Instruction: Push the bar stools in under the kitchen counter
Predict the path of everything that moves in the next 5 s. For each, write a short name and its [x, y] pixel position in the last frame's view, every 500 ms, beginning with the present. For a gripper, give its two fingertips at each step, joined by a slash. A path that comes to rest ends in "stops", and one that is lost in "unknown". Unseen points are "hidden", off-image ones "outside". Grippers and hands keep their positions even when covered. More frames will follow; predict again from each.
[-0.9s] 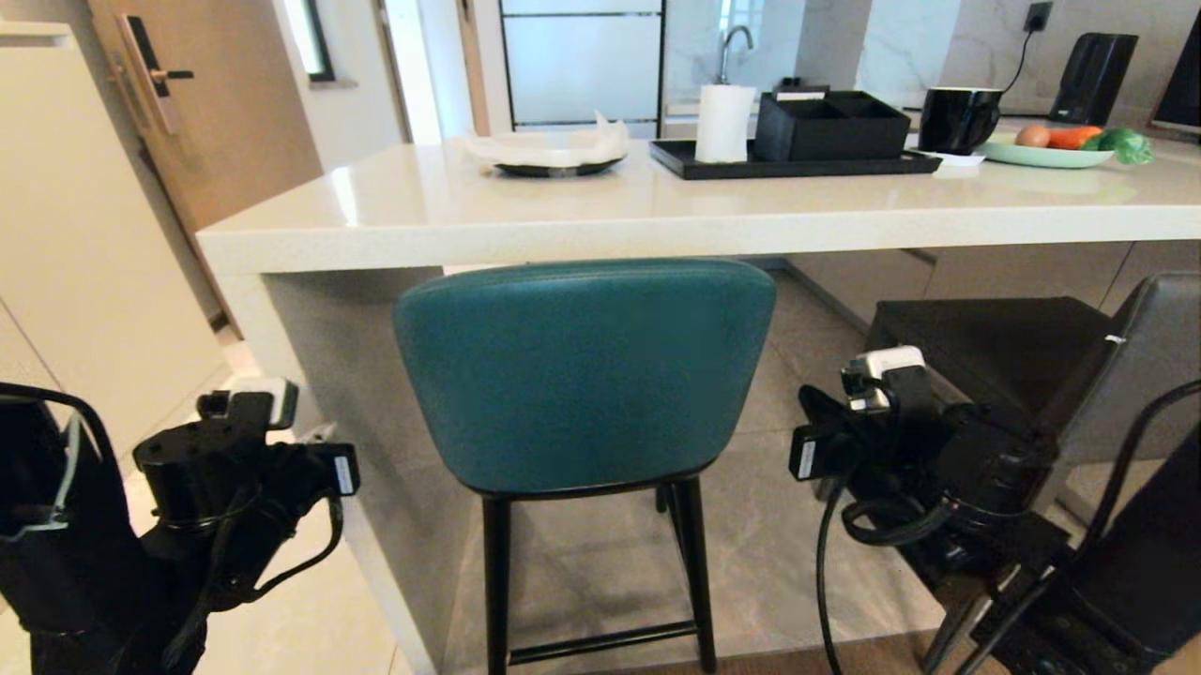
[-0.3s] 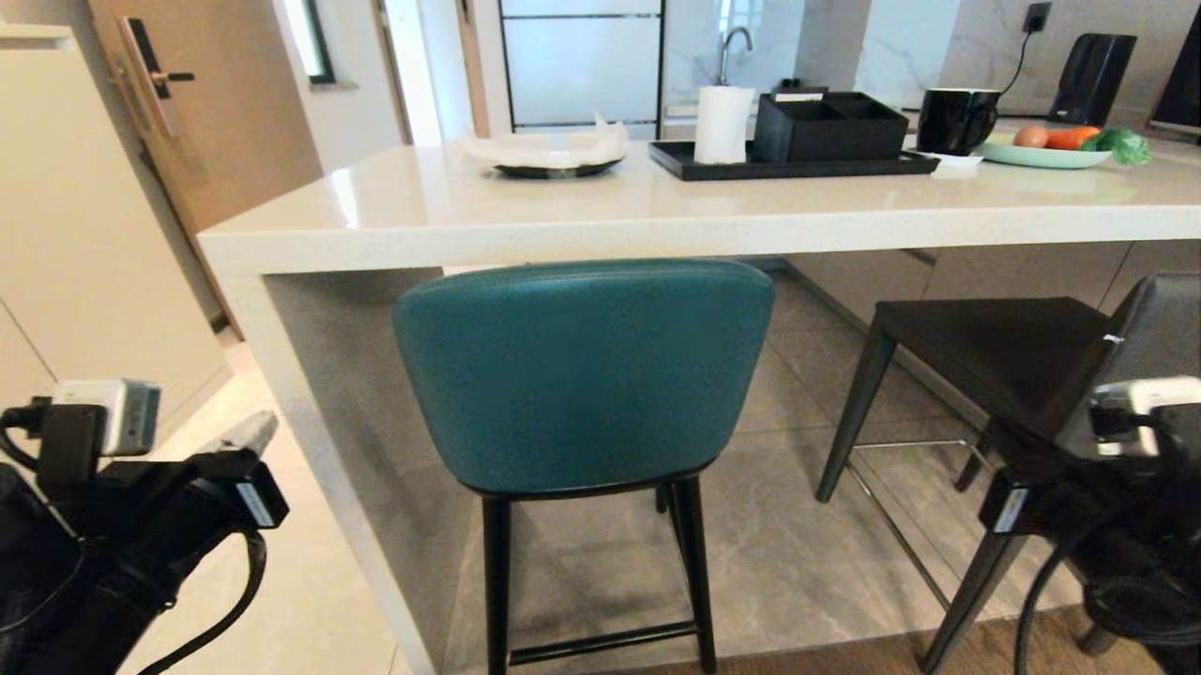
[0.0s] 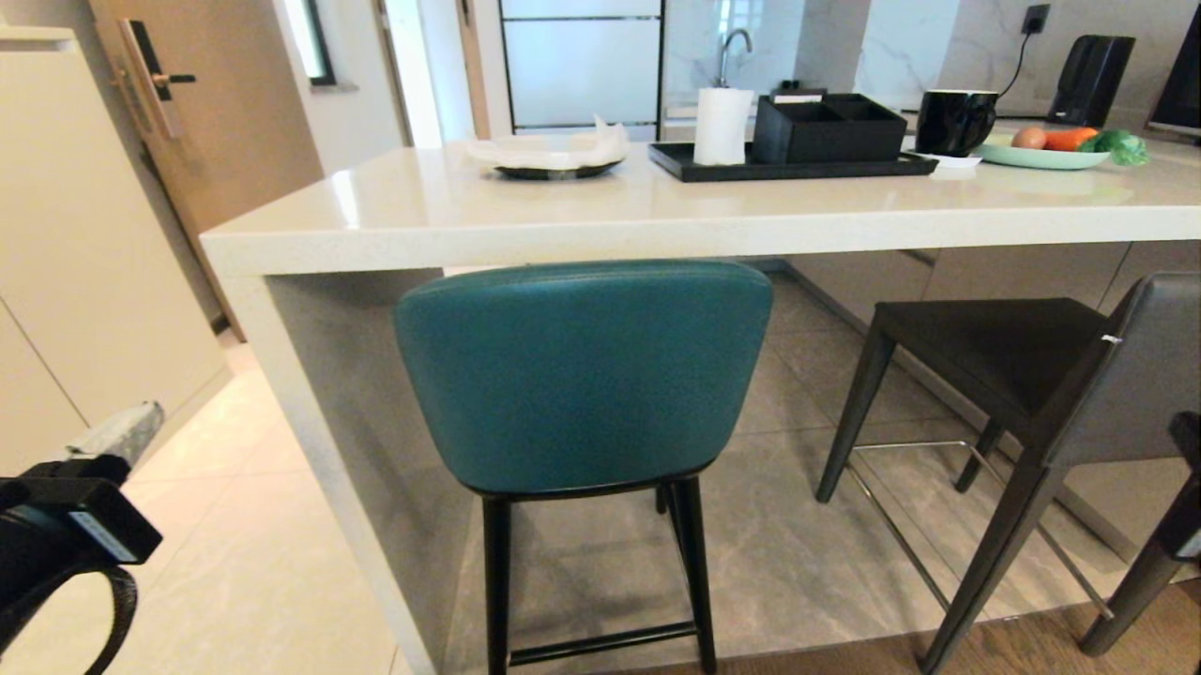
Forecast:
robot's left gripper: [168, 387]/[172, 387] outside outside outside outside stops
robot's right gripper: [1185, 392]/[1188, 392] outside outside outside outside outside outside outside stops

